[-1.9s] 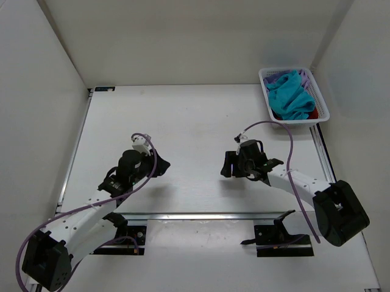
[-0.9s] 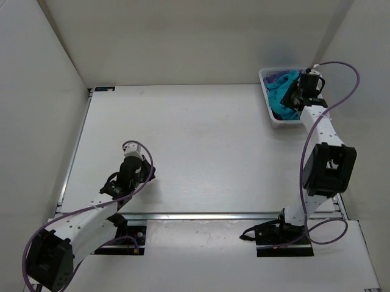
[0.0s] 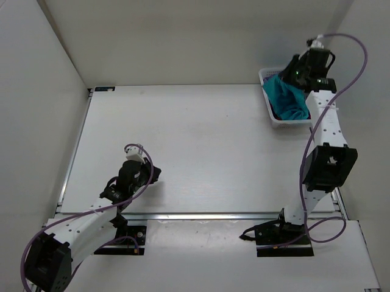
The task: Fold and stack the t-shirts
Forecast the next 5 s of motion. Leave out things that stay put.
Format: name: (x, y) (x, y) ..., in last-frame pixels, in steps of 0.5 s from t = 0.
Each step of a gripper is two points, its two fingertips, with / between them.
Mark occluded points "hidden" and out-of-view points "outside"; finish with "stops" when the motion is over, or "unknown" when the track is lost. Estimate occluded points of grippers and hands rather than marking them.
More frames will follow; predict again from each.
teal t-shirt: (288, 97) (226, 93) (208, 173) (211, 123) (211, 121) (211, 121) (211, 121) (212, 121) (221, 131) (222, 140) (220, 140)
robot's left gripper: (159, 169)/(160, 169) (152, 164)/(154, 163) (149, 163)/(151, 162) (150, 166)/(153, 165) (151, 166)/(154, 165) (149, 170)/(151, 169) (148, 171)/(150, 170) (149, 170)/(151, 169) (166, 169)/(171, 167) (190, 173)/(199, 173) (201, 161)/(201, 161)
robot's right gripper: (278, 75)/(279, 75) (266, 22)/(268, 21) (226, 114)/(227, 114) (225, 50)/(230, 51) (196, 136)/(197, 135) (168, 153)/(175, 148) (171, 153)/(177, 148) (178, 147)/(179, 147) (261, 93)/(263, 93) (260, 128)/(262, 128) (255, 127)/(256, 127)

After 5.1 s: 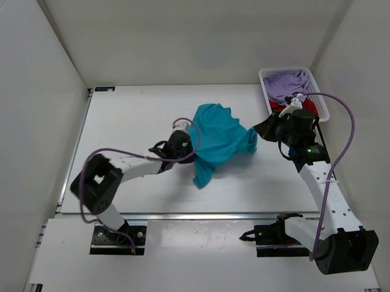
teal t-shirt: (219, 139) (186, 152) (185, 153) (185, 153) (185, 153) (185, 153) (186, 149) (189, 109) (189, 102) (188, 112) (186, 123)
robot's left gripper: (196, 155)/(196, 155) (168, 140)/(168, 140) (145, 159)/(148, 158) (141, 185)/(145, 182) (141, 188)/(145, 184) (142, 188)/(147, 183) (144, 181)/(144, 181) (111, 90)/(111, 90) (114, 101)/(114, 101) (118, 91)/(118, 91) (111, 101)/(111, 101)
robot's right gripper: (255, 127)/(256, 127) (249, 141)/(250, 142) (245, 151)/(246, 151) (238, 156)/(240, 156) (238, 156)/(239, 156) (235, 156)/(236, 156) (235, 154)/(237, 155) (244, 38)/(245, 38) (258, 106)/(259, 106) (251, 58)/(252, 59) (243, 117)/(244, 117)

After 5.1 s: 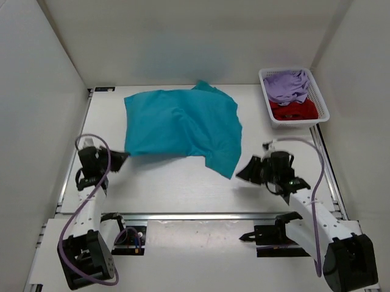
teal t-shirt: (186, 125) (182, 133) (182, 134) (182, 134) (183, 134) (187, 133) (201, 118) (197, 140) (195, 140) (193, 136) (192, 134)
robot's left gripper: (128, 152)/(128, 152) (131, 158)/(131, 158) (136, 160)/(136, 160) (138, 159)/(138, 159) (138, 160)/(138, 160) (141, 147)/(141, 147) (103, 83)/(103, 83) (125, 102)/(125, 102) (100, 45)/(100, 45) (117, 106)/(117, 106) (128, 172)/(128, 172)
robot's right gripper: (236, 174)/(241, 176) (241, 183)/(247, 186) (239, 179)/(245, 181) (238, 176)/(243, 177) (238, 177)/(242, 177) (245, 163)/(247, 163) (280, 67)/(282, 68) (246, 72)/(247, 73) (277, 20)/(278, 21) (259, 109)/(260, 110) (252, 177)/(253, 178)

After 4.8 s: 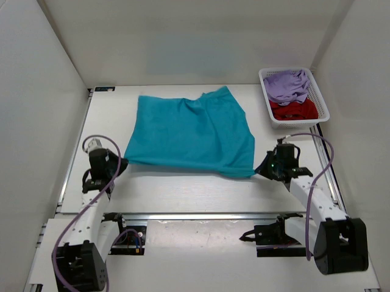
teal t-shirt: (192, 133) (193, 136) (194, 138) stops
robot's left gripper: (126, 160)/(126, 160) (129, 171)/(129, 171) (130, 159)/(130, 159) (130, 153)/(130, 153) (123, 151)/(126, 146) (130, 169)/(133, 164) (132, 166)/(132, 166) (132, 165)/(132, 165) (130, 166)/(130, 166) (129, 163)/(129, 162) (134, 157)/(134, 157)
robot's right gripper: (256, 170)/(257, 171) (252, 179)/(253, 180) (251, 156)/(252, 157) (250, 141)/(251, 141) (244, 131)/(249, 134) (255, 162)/(260, 165) (252, 167)/(256, 169) (254, 157)/(255, 157) (257, 162)/(258, 163) (250, 151)/(251, 152) (230, 156)/(231, 156)

